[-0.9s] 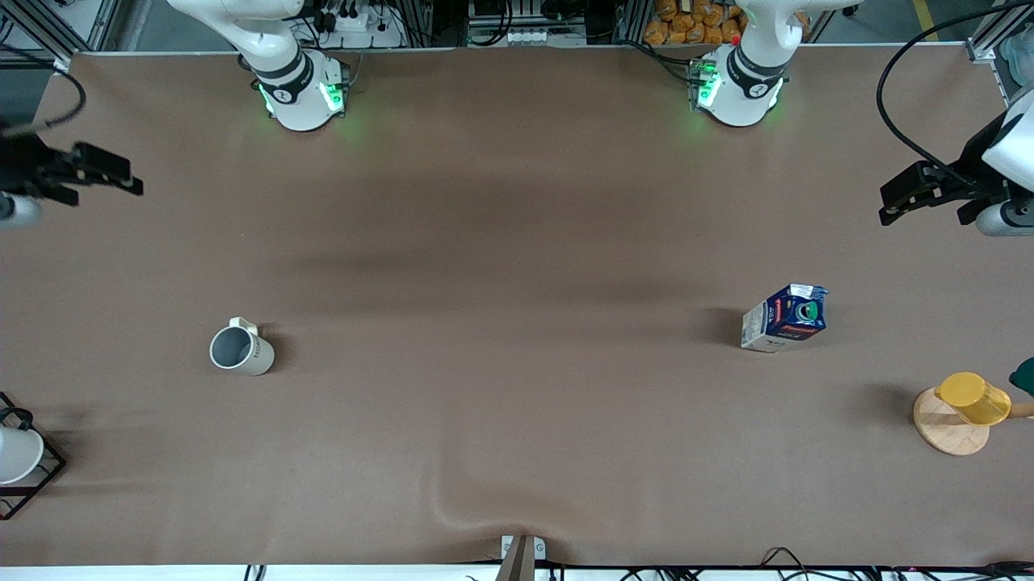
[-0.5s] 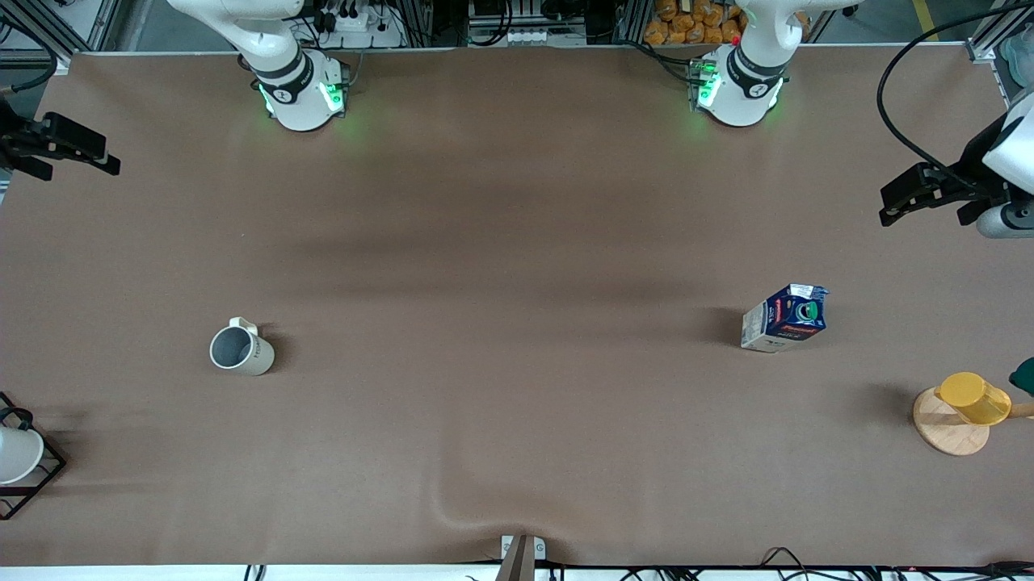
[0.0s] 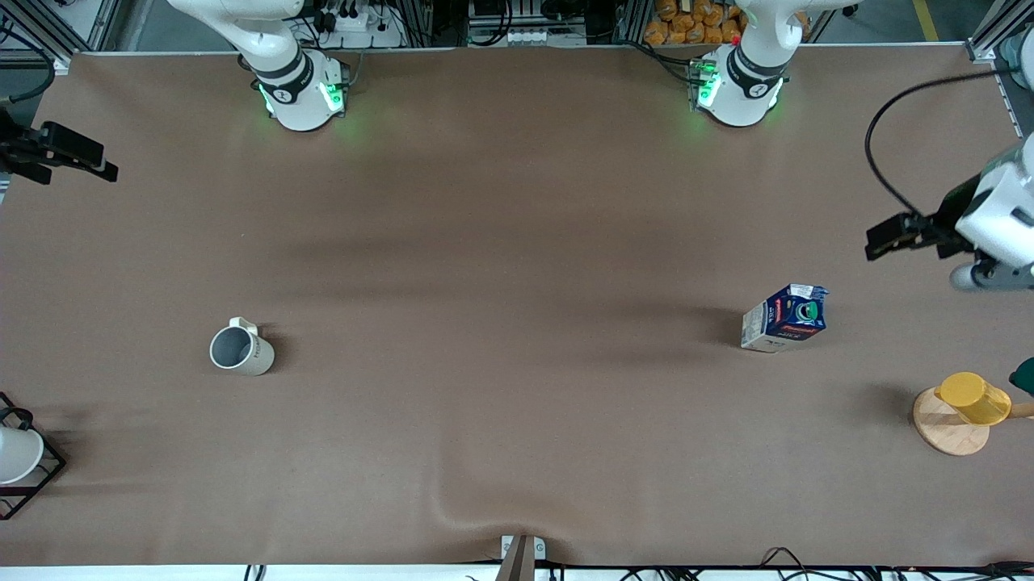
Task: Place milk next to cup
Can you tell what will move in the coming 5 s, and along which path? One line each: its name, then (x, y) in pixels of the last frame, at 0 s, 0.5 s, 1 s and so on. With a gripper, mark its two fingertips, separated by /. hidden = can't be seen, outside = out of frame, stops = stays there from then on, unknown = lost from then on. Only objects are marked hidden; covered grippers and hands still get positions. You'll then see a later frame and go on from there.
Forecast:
white cup: (241, 347) (241, 347) (241, 347) (241, 347) (241, 347) (241, 347) (250, 347) (325, 323) (428, 301) (473, 311) (475, 321)
blue and white milk carton: (784, 318) (784, 318) (784, 318) (784, 318) (784, 318) (784, 318) (784, 318) (783, 317) (782, 313) (779, 300) (768, 287)
robot's left gripper: (870, 255)/(936, 253) (831, 300)/(889, 299) (799, 314)/(853, 314) (781, 315)/(831, 315) (776, 308)/(824, 308) (781, 308)/(817, 308) (784, 308)/(815, 308) (788, 311)/(816, 311) (786, 302)/(814, 303) (782, 287)/(812, 288) (777, 270)/(808, 272)
robot's right gripper: (55, 178)/(115, 176) (109, 248)/(162, 247) (179, 317)/(225, 316) (212, 340)/(254, 340) (232, 347)/(274, 347) (253, 350)/(276, 351) (270, 349)/(272, 349) (353, 331)/(355, 332) (446, 317)/(447, 318) (487, 330)/(488, 332) (483, 331)/(492, 349)

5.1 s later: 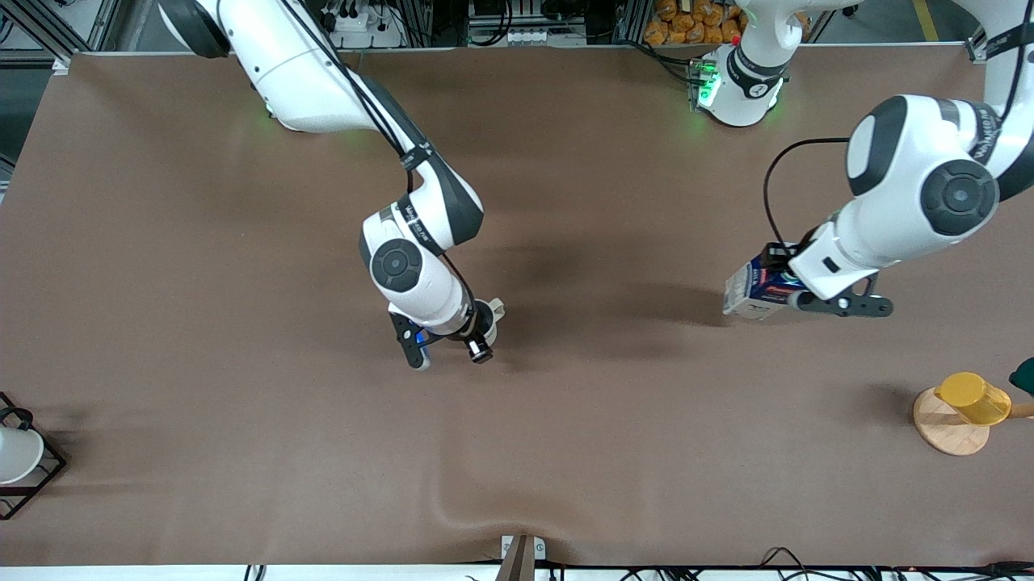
blue and white milk carton: (766, 284) (674, 275) (605, 268) (537, 261) (495, 262) (491, 268) stops
robot's left gripper: (769, 268)/(799, 271) (666, 259)/(697, 260) (554, 247)/(583, 244) (490, 235)/(517, 232) (477, 242)/(505, 238) (472, 248)/(503, 245) (459, 250)/(497, 247) (454, 237)/(504, 234) (599, 266)/(658, 251) (748, 301)/(808, 284) (833, 268)/(895, 257)
robot's right gripper: (479, 329)/(490, 352) (440, 320)/(459, 363) (306, 335)/(343, 364) (198, 321)/(240, 331) (176, 315)/(221, 317) (158, 316)/(205, 310) (123, 276)/(176, 268) (96, 240)/(155, 231) (69, 199)/(129, 191) (59, 191)/(120, 185) (59, 191)/(120, 185)

